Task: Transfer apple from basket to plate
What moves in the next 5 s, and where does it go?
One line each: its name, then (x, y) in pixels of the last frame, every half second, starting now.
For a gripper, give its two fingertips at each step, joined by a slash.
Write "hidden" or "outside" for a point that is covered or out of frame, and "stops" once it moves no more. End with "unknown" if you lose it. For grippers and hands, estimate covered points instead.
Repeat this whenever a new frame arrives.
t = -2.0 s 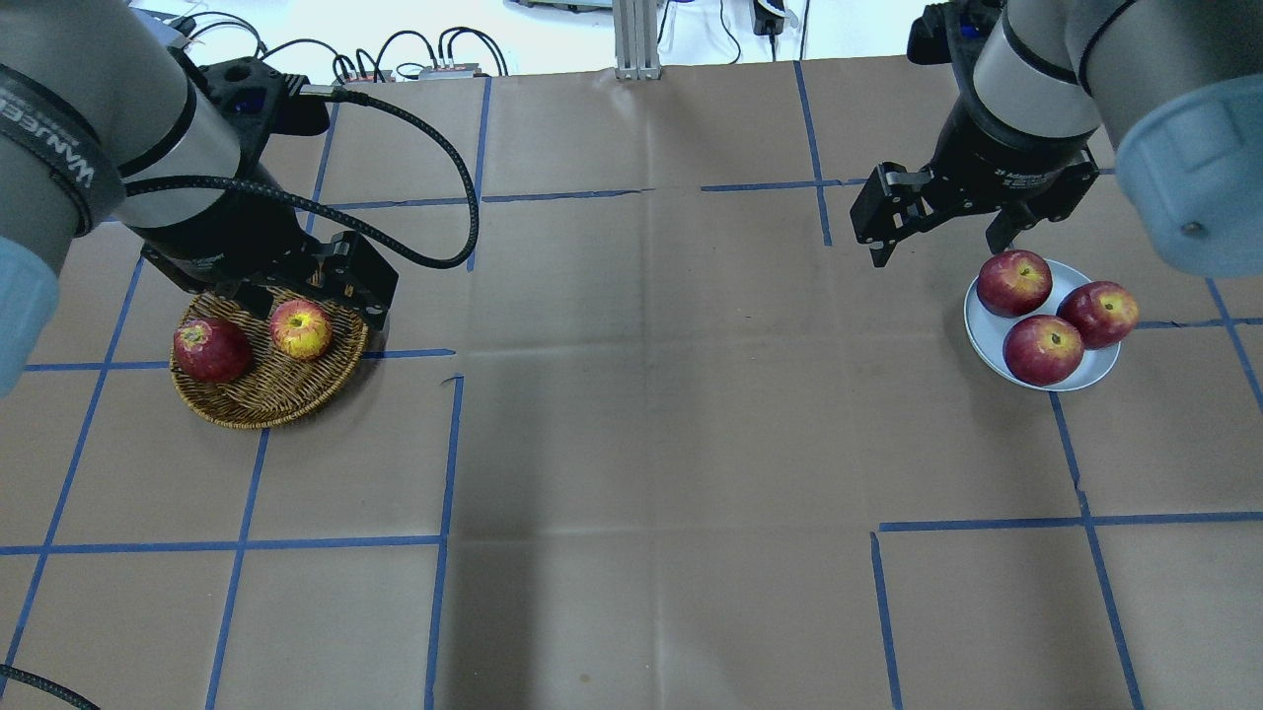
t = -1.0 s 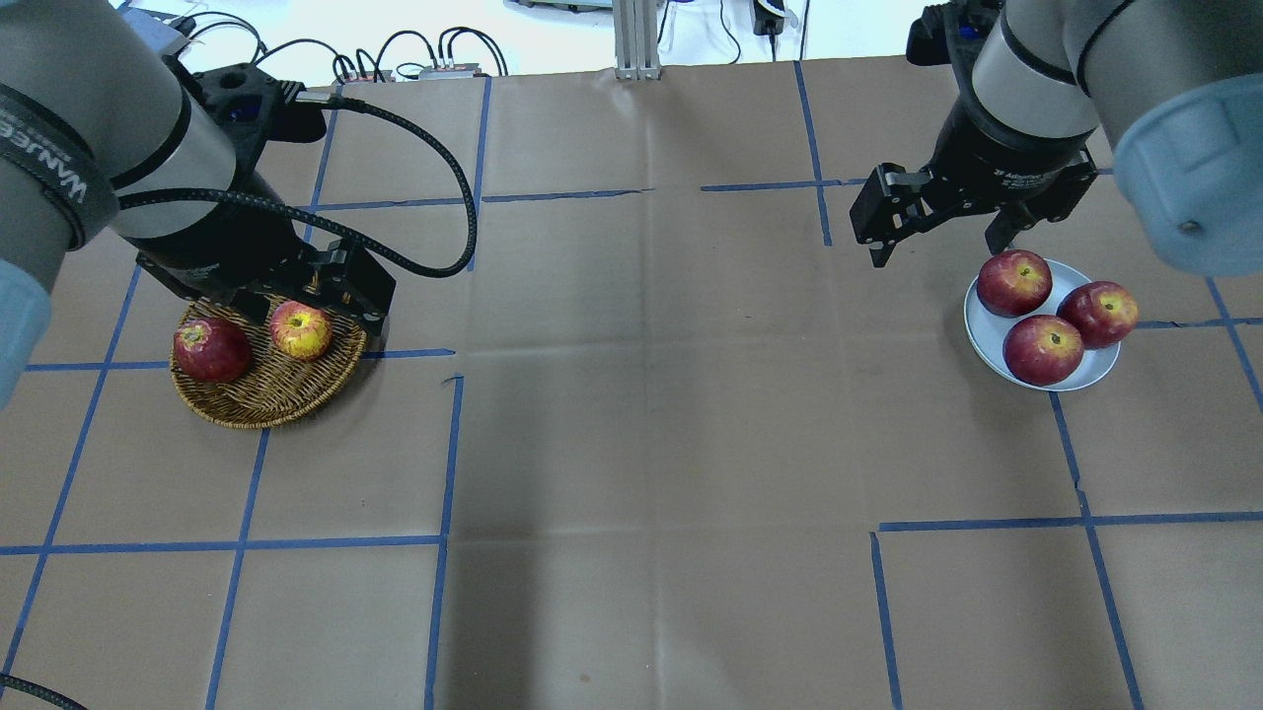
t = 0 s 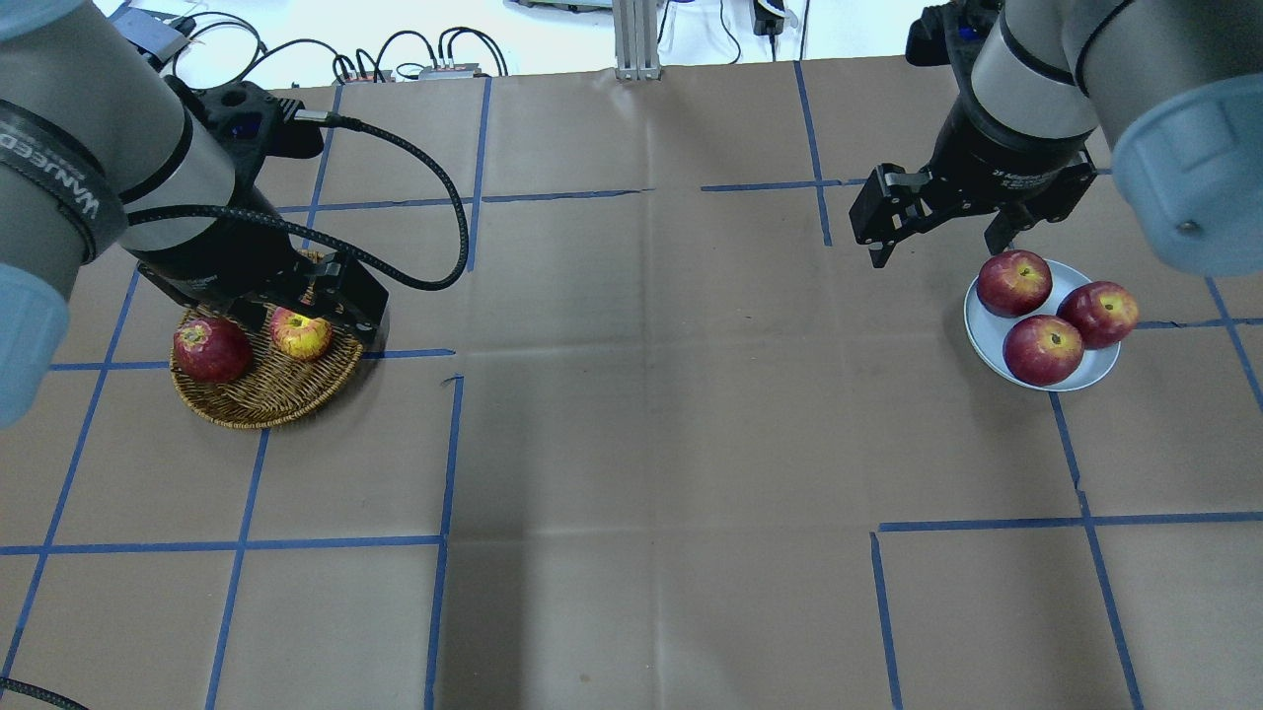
red-yellow apple: (300, 329) (300, 329) (300, 329) (300, 329) (300, 329) (300, 329) (299, 319) (298, 305) (296, 291) (414, 278) (557, 268)
robot's left gripper: (265, 323)/(366, 334) (254, 326)/(339, 343) (246, 306)/(322, 323) (255, 298)/(325, 312) (255, 315)/(322, 325) (265, 321)/(330, 331) (274, 328)/(338, 336) (285, 327)/(336, 334) (289, 299)/(326, 304) (386, 251)/(426, 250) (541, 270)/(580, 267)

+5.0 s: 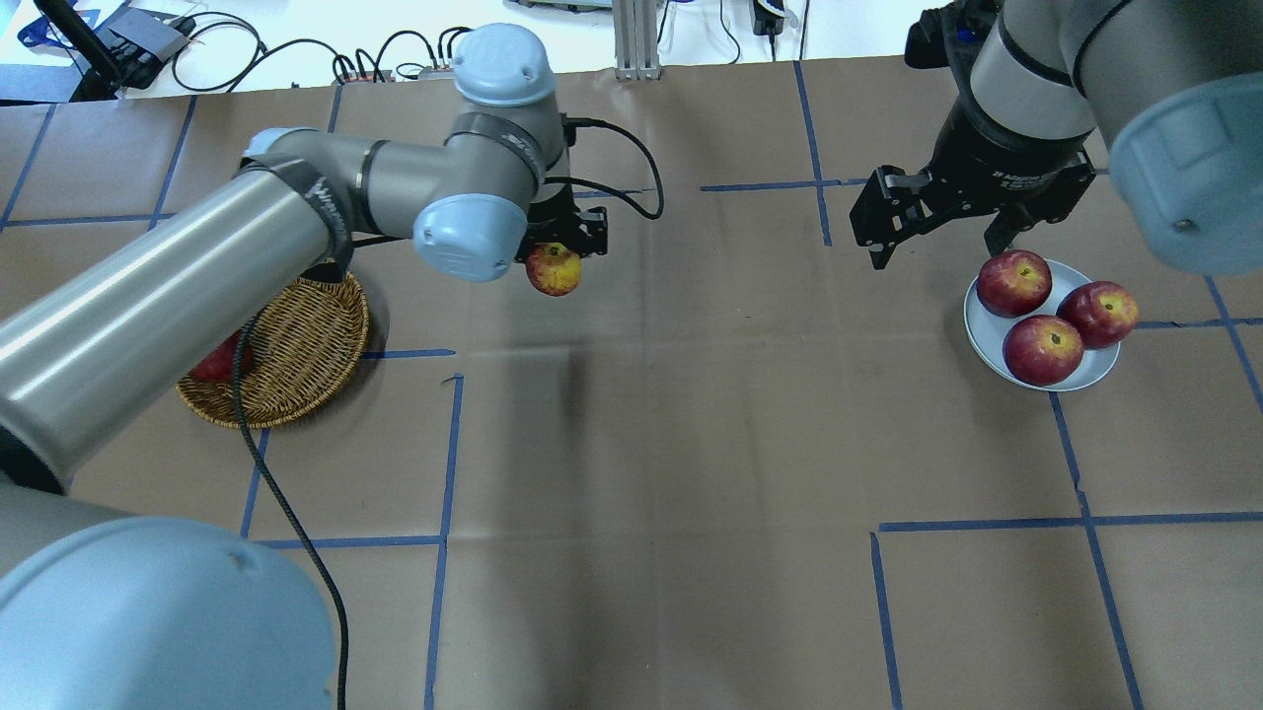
red-yellow apple: (553, 266) (636, 292) (645, 311) (647, 317) (648, 323) stops
robot's left gripper: (534, 269)/(574, 266) (615, 293)/(652, 292) (622, 312)/(659, 311) (622, 325)/(663, 324) (624, 333)/(668, 332) (610, 320)/(677, 319) (548, 264)/(627, 258) (401, 231)/(500, 228) (246, 257)/(350, 261) (240, 262)/(337, 268) (265, 267)/(361, 277)
robot's right gripper: (880, 258)/(986, 246) (880, 261)/(985, 249) (880, 261)/(985, 250) (880, 261)/(985, 249) (880, 261)/(985, 249) (880, 261)/(985, 249) (880, 260)/(985, 248) (883, 257)/(989, 245) (874, 217)/(980, 210) (700, 188)/(792, 186) (619, 236)/(697, 238)

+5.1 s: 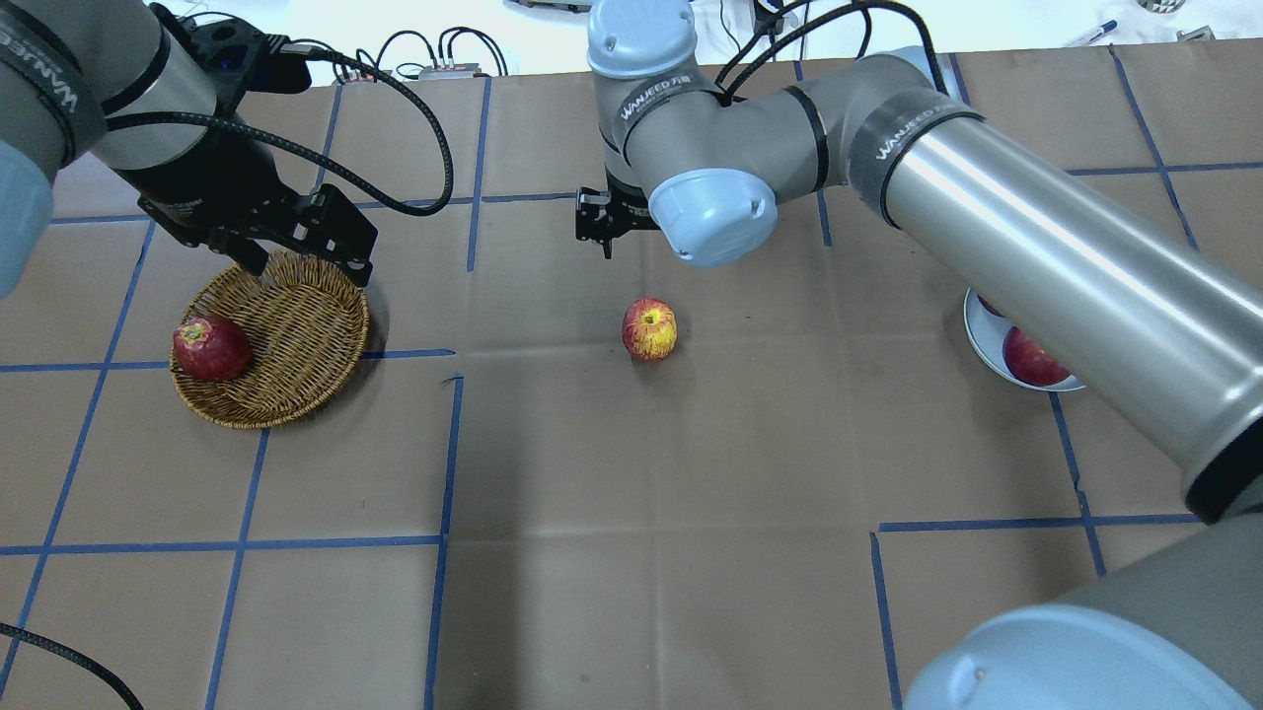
red-yellow apple: (649, 329) (649, 329) (649, 329) (649, 328) (651, 302) (772, 237) (990, 222) (1076, 253) (1106, 278) (1087, 287) (1077, 286)
robot's right gripper: (616, 249)/(692, 250) (623, 291)/(694, 293) (625, 313)/(693, 315) (621, 325)/(685, 326) (631, 303)/(674, 303) (726, 232)/(774, 231) (961, 219)/(1010, 210) (1091, 257)/(1136, 243) (1072, 283)/(1114, 270) (1059, 288)/(1099, 277) (1055, 284)/(1119, 265)

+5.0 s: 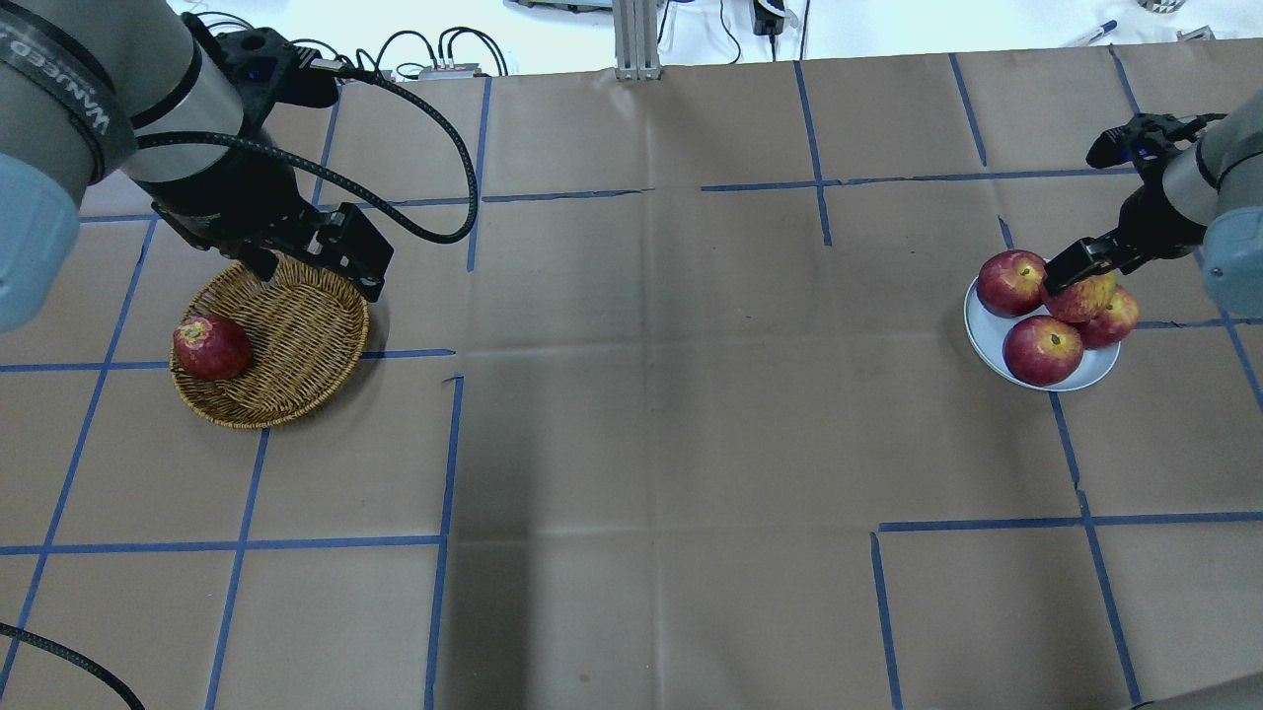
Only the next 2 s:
robot's right gripper: (1056, 284)/(1118, 266) (1039, 261)/(1113, 240) (957, 237)/(1050, 219) (884, 272)/(992, 261) (880, 274)/(990, 266)

